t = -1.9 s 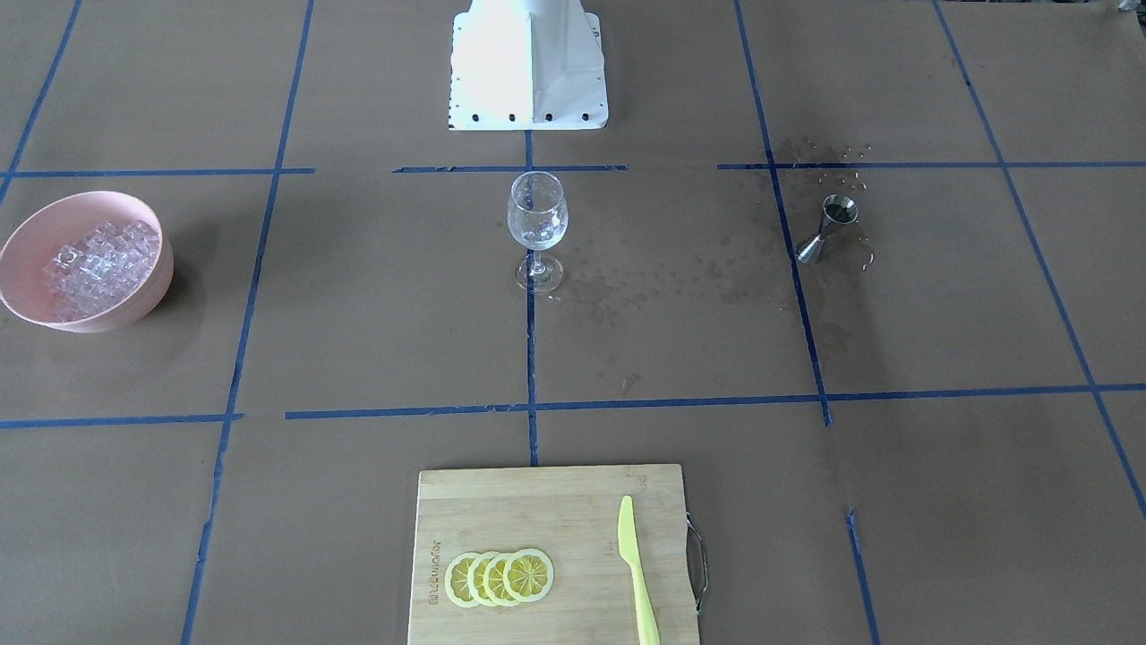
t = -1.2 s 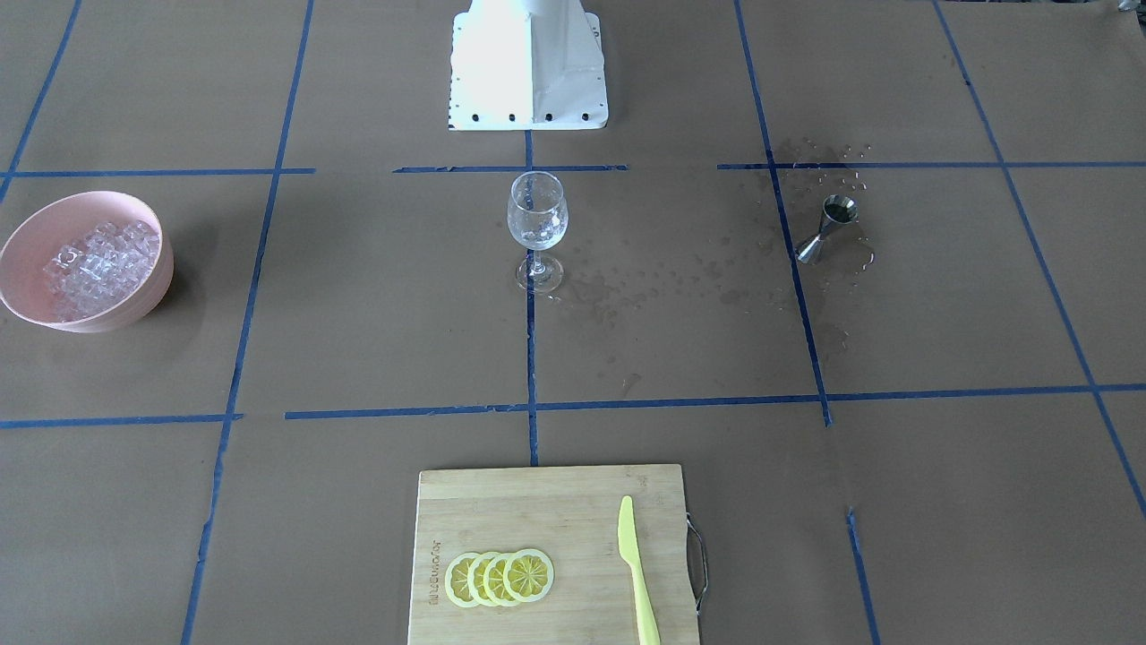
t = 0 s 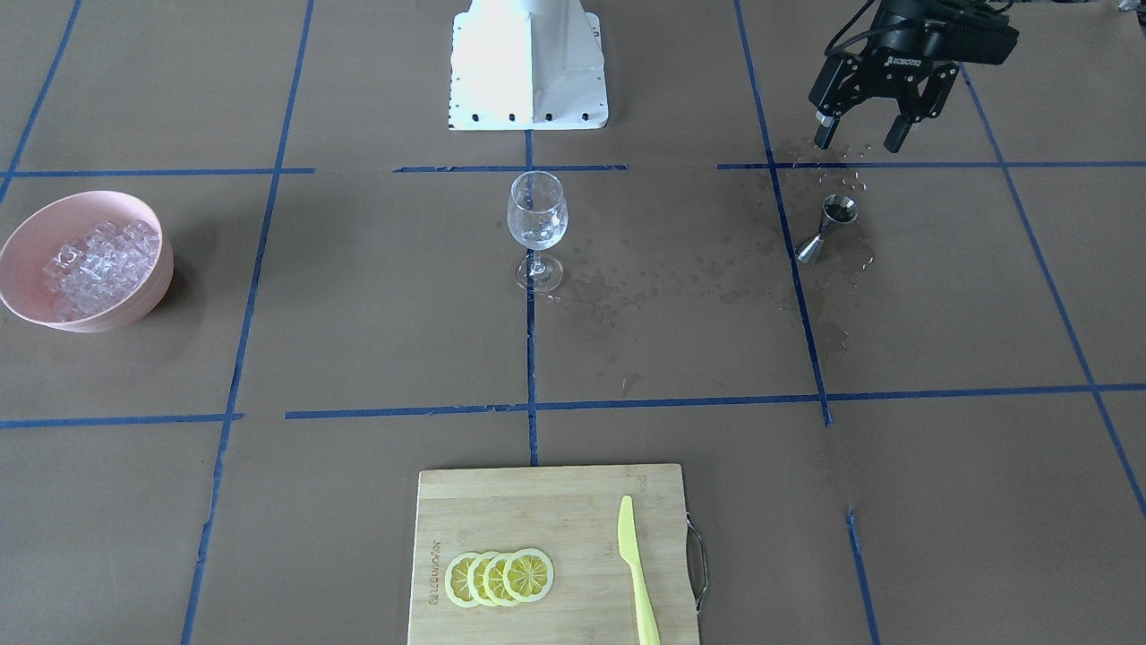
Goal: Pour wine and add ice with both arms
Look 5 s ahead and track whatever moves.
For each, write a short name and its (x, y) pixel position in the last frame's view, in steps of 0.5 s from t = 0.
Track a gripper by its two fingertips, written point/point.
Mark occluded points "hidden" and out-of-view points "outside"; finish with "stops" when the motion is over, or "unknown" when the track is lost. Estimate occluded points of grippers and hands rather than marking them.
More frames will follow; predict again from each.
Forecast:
robot's left gripper: (888, 152)/(824, 148) (886, 138)/(829, 137) (862, 162)/(809, 168) (866, 199)/(811, 206) (855, 224)/(802, 232) (847, 237)/(811, 242) (837, 240)/(807, 244) (830, 243)/(818, 245) stops
robot's right gripper: outside outside outside outside outside outside outside outside outside outside (21, 259)/outside

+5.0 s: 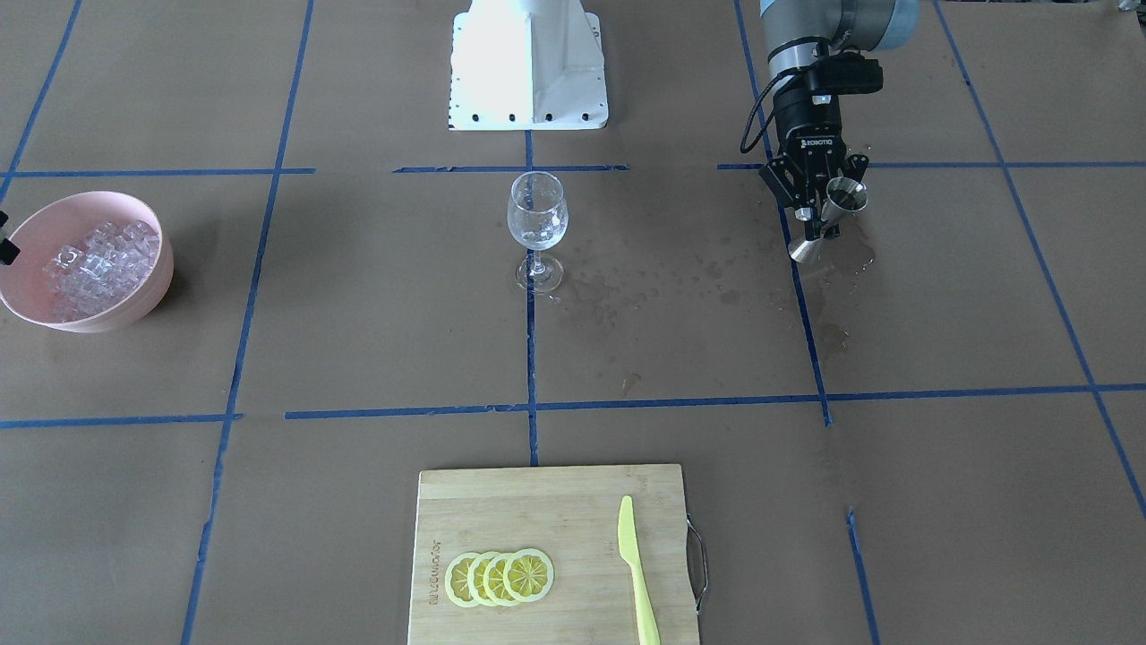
steel jigger: (829, 219) (805, 209) (781, 200) (741, 193) (686, 188) (631, 183) (603, 183) stops
robot's left gripper: (832, 238)/(817, 239) (837, 237)/(821, 238) (799, 226)/(781, 225) (738, 208)/(719, 206) (657, 188)/(639, 186) (624, 196)/(608, 195) (612, 205)/(598, 205) stops
robot's right gripper: (14, 258)/outside (61, 258)/outside (84, 254)/(24, 244) (98, 252)/(42, 241) stops

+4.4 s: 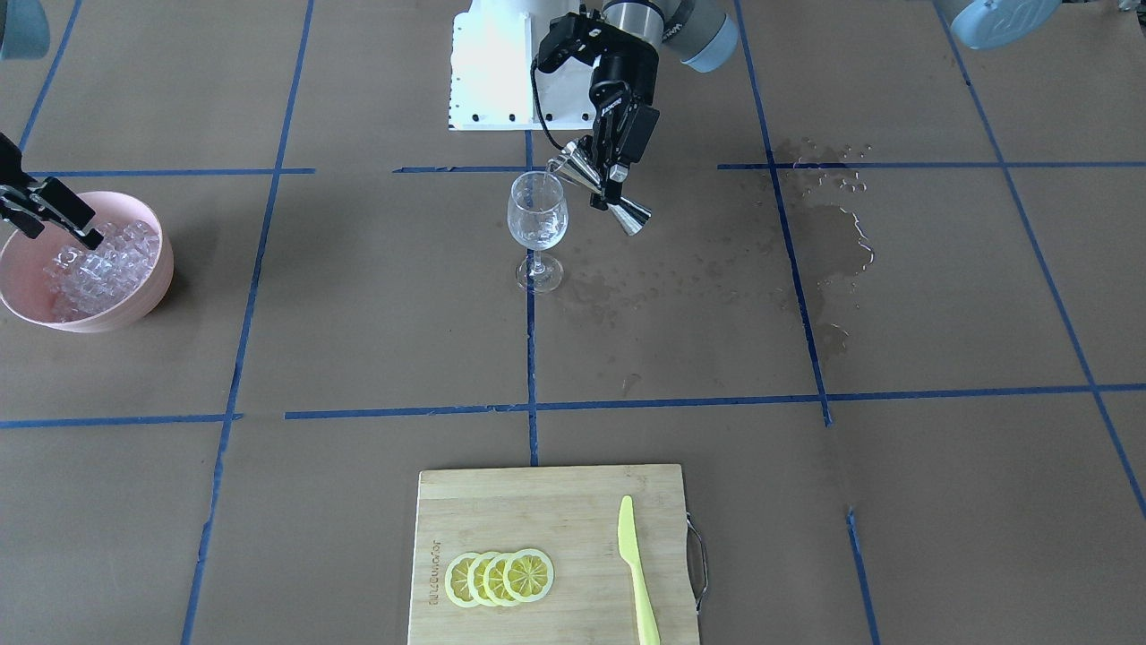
steel jigger: (598, 188) (595, 182) (592, 175) (589, 169) (587, 163) (585, 158) (585, 159) (584, 160) (591, 165) (617, 176) (679, 189)
robot's left gripper: (611, 204)/(602, 208) (612, 201)/(605, 207) (614, 195)/(610, 202) (601, 181)/(598, 189) (593, 175)/(592, 183) (594, 169)/(593, 178) (602, 163)/(596, 171) (602, 171)/(591, 177) (597, 183)/(582, 185) (626, 198)/(610, 197) (691, 222)/(674, 220)

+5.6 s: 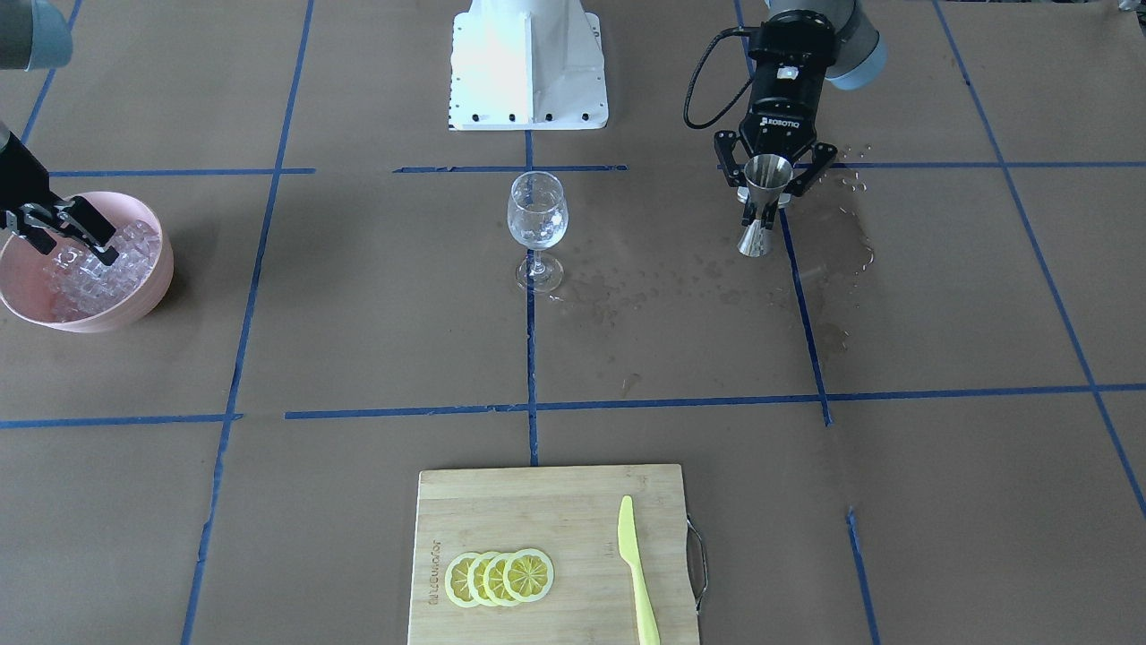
steel jigger: (763, 204) (774, 207) (784, 210) (785, 215) (787, 221) (801, 234) (832, 235) (851, 238) (852, 242) (847, 245) (843, 247)
clear ice cube: (93, 258) (93, 258) (93, 258) (93, 257) (91, 256) (78, 250) (74, 243) (70, 235) (65, 226) (76, 224) (95, 225)
robot's left gripper: (766, 227)/(748, 224) (785, 229)/(767, 226) (789, 231)/(771, 229) (790, 234)/(772, 232) (790, 242)/(773, 240) (803, 262)/(786, 259) (848, 260)/(832, 259) (851, 255)/(837, 254) (853, 259)/(839, 258) (847, 259)/(833, 258) (849, 259)/(826, 258)
robot's right gripper: (113, 261)/(55, 251) (123, 266)/(68, 257) (121, 268)/(79, 260) (112, 266)/(98, 263) (110, 256)/(96, 254) (93, 255)/(79, 253) (94, 247)/(79, 246) (90, 233)/(76, 233) (91, 224)/(77, 225) (105, 222)/(90, 225) (117, 224)/(102, 228)

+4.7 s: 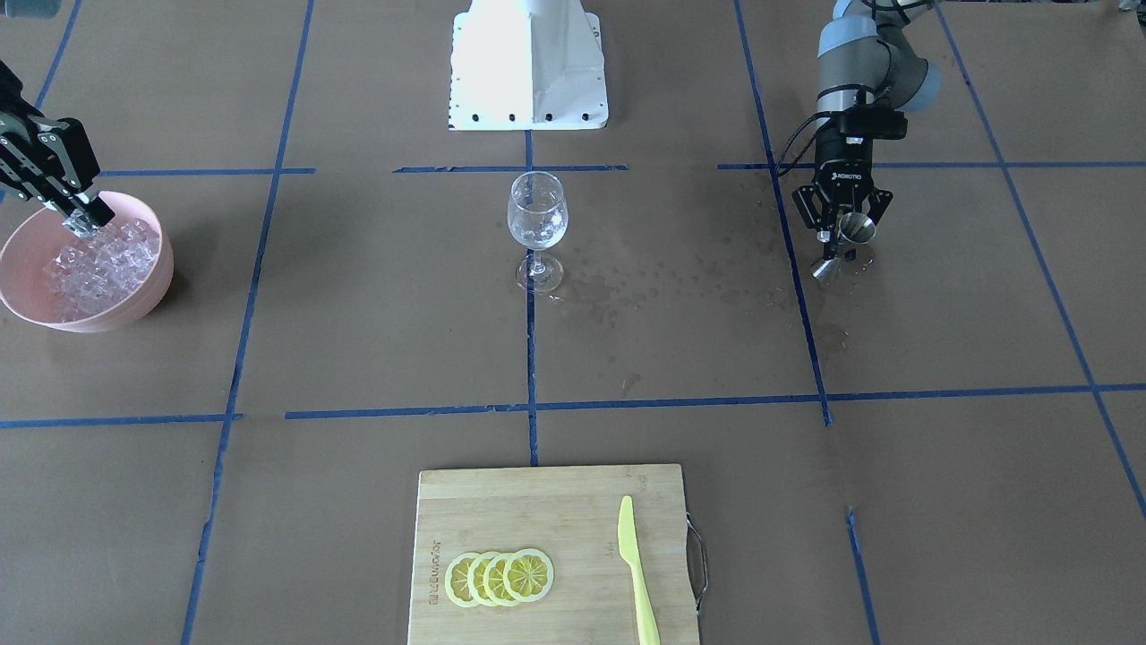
clear ice cube: (81, 224) (104, 225) (127, 226) (150, 228) (222, 218) (296, 208) (376, 191) (444, 176) (486, 171) (528, 167) (534, 185)
robot's left gripper: (847, 259)/(831, 259) (849, 259)/(825, 258) (862, 254)/(809, 250) (855, 252)/(797, 246) (858, 228)/(801, 218) (842, 201)/(786, 187) (857, 175)/(800, 163) (872, 155)/(812, 144) (908, 159)/(845, 145) (915, 158)/(850, 144) (950, 161)/(881, 147)
robot's right gripper: (108, 222)/(93, 226) (121, 225)/(106, 230) (136, 226)/(121, 232) (181, 225)/(166, 232) (217, 218)/(202, 225) (296, 206)/(281, 214) (400, 182)/(385, 191) (485, 174)/(471, 182) (539, 167)/(524, 174) (548, 164)/(533, 171) (553, 162)/(528, 174)

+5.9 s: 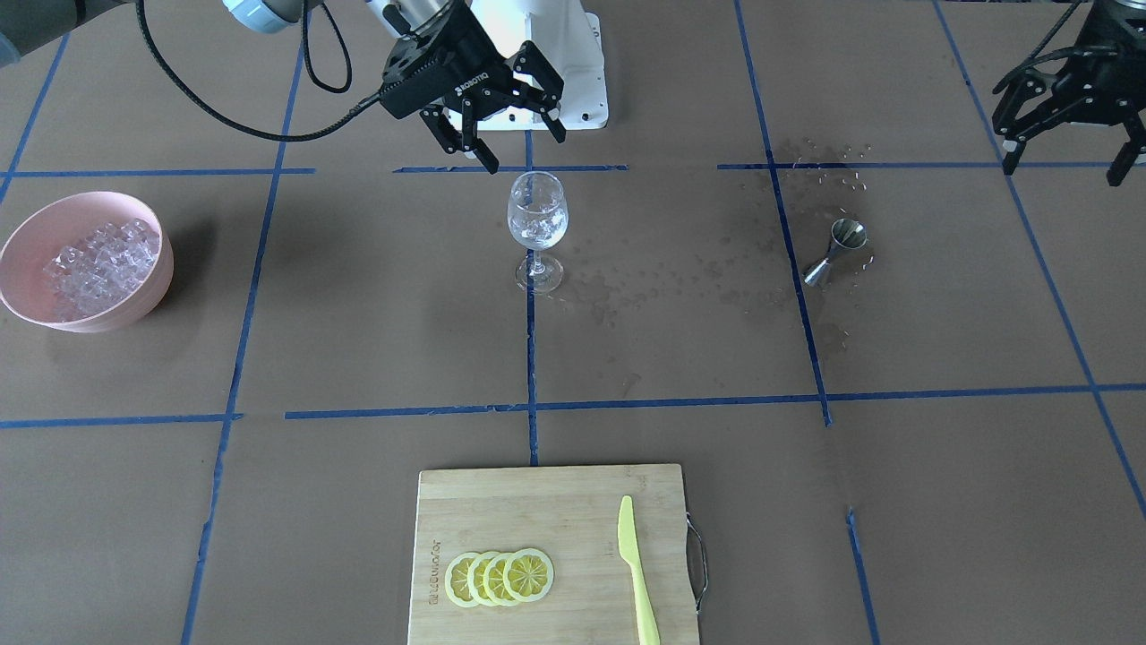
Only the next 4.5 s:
robot's left gripper: (1106, 181)/(1010, 171) outside/(1120, 194) outside outside outside outside outside outside stops
robot's right gripper: (560, 140)/(498, 169) (468, 186)/(396, 211) (275, 308)/(182, 323) (6, 392)/outside outside outside outside outside stops

